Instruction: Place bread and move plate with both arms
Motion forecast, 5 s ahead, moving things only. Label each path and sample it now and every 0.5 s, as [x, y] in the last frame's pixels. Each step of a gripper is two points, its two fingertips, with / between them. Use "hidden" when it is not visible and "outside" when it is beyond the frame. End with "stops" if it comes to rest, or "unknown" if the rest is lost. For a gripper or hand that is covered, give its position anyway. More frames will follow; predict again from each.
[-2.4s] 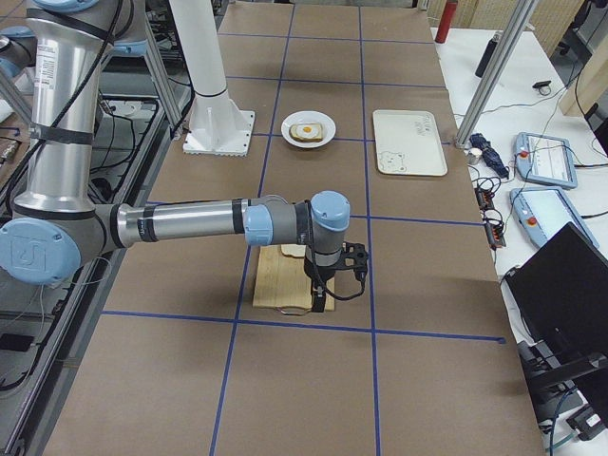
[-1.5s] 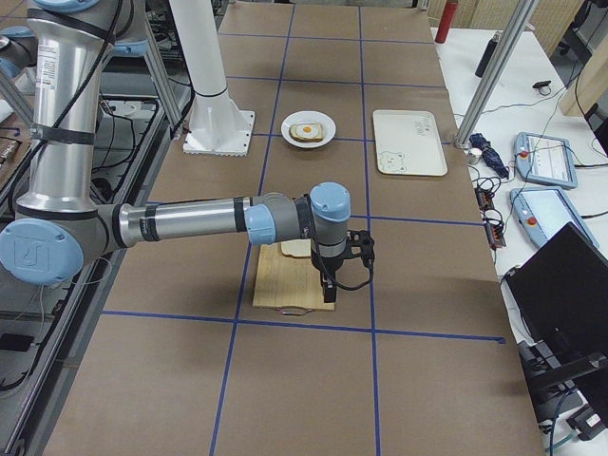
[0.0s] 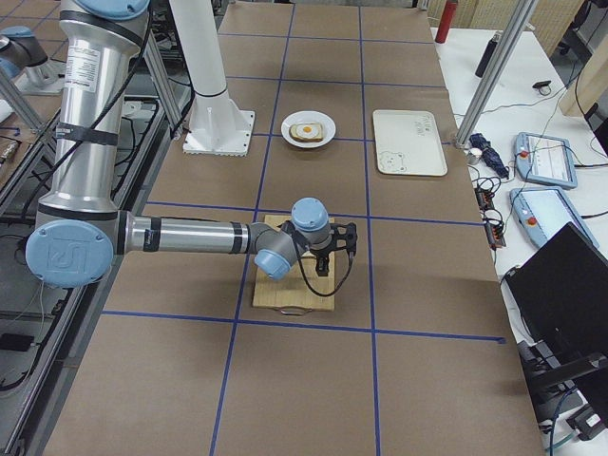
robot's right gripper: [328, 246]/[327, 271] [322, 248]/[322, 267] [318, 249]/[318, 263] [316, 250]/[317, 259] [316, 249]/[316, 251] [315, 246]/[315, 247] [316, 240]/[316, 240] [319, 233]/[319, 233] [340, 201]/[340, 202] [349, 149]/[349, 149] [335, 115]/[335, 116]

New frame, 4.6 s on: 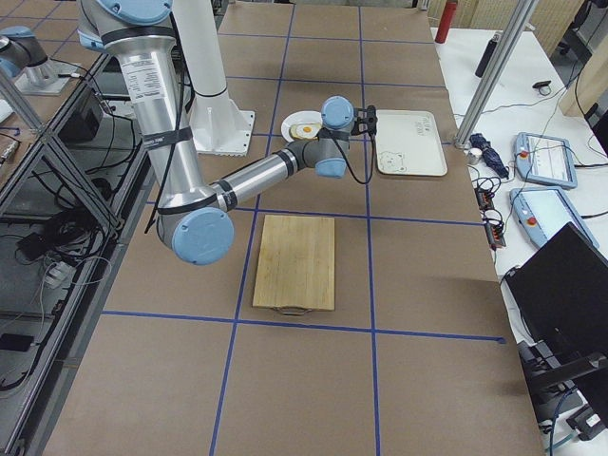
robot's left gripper: outside outside outside outside outside outside outside outside outside outside/[352, 1] [351, 28]/[348, 30]
robot's right gripper: [347, 136]/[347, 137] [330, 111]/[330, 112] [310, 112]/[310, 113] [313, 119]/[313, 119] [320, 128]/[320, 129] [319, 132]/[319, 134] [324, 125]/[324, 138] [352, 127]/[351, 149] [379, 160]/[381, 181] [379, 221]/[387, 244] [341, 284]/[348, 315]

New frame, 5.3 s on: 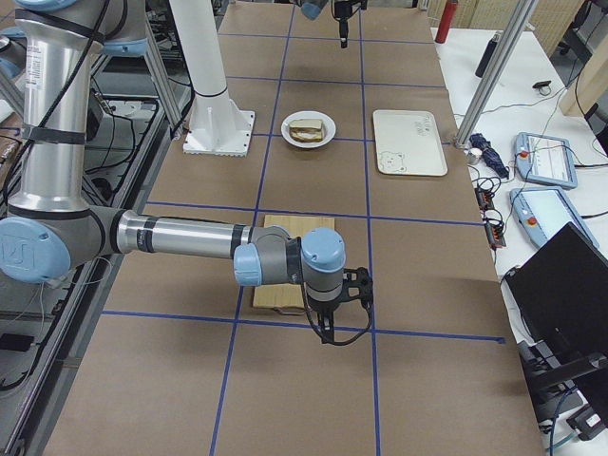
plain bread slice: [306, 126] [306, 126] [306, 126] [306, 126] [306, 126] [306, 126] [301, 128] [296, 129] [311, 125] [326, 120] [342, 115]
round white plate: [309, 129] [309, 129] [309, 129] [309, 129] [309, 129] [309, 129] [307, 130] [306, 131] [320, 126] [334, 121] [349, 116]
robot's left gripper: [346, 50]/[344, 51] [334, 86]/[333, 87] [322, 101]/[321, 99] [309, 112]/[309, 110] [308, 116]/[307, 115] [305, 119]/[305, 118] [298, 124]/[298, 123] [297, 124]/[297, 124] [299, 122]/[299, 122] [310, 117]/[311, 116] [331, 109]/[331, 108]
robot's right gripper: [323, 304]/[327, 337] [327, 304]/[330, 338] [341, 293]/[344, 326] [347, 290]/[349, 323] [352, 289]/[355, 322] [355, 290]/[358, 324] [355, 291]/[359, 324] [355, 291]/[359, 324] [353, 294]/[356, 327] [349, 297]/[352, 330] [349, 298]/[351, 331]

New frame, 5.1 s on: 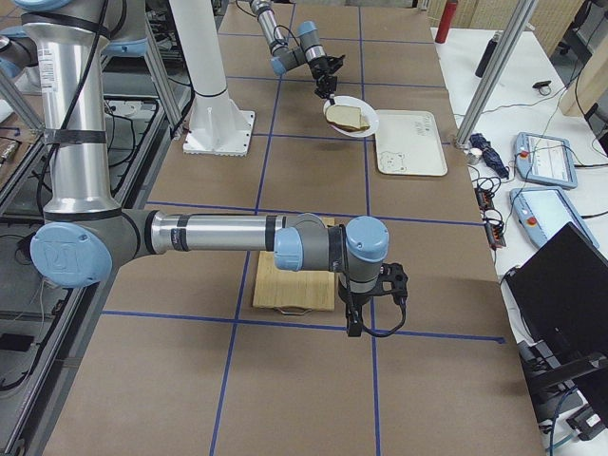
plain bread slice: [344, 115] [373, 123] [402, 131] [417, 136] stops
round white plate: [351, 116] [376, 122] [402, 127] [415, 132] stops
robot's left gripper: [333, 108]/[334, 107] [364, 108]/[365, 107] [391, 121]/[391, 121] [396, 131]/[397, 131] [388, 132]/[400, 124] [364, 120]/[378, 113] [341, 103]/[344, 106] [340, 74]/[334, 87] [356, 41]/[348, 54] [357, 19]/[348, 28] [346, 2]/[339, 9]
robot's right gripper: [349, 298]/[351, 331] [348, 298]/[351, 332] [350, 300]/[353, 334] [350, 302]/[353, 335] [352, 303]/[354, 337] [350, 305]/[352, 339] [346, 309]/[347, 343] stops

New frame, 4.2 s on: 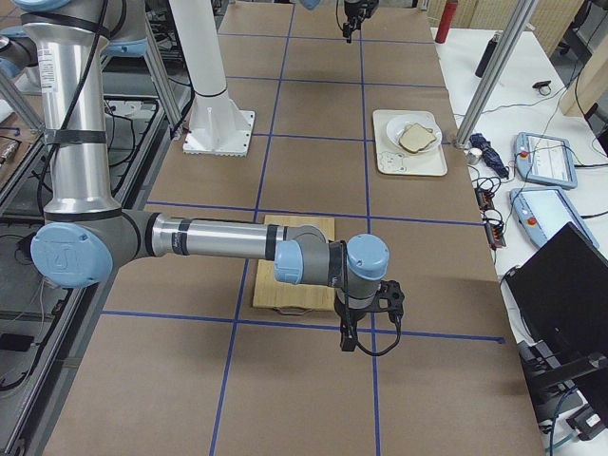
robot's left gripper: [359, 31]/[350, 43] [351, 12]/[343, 20] outside/[335, 0] outside stops

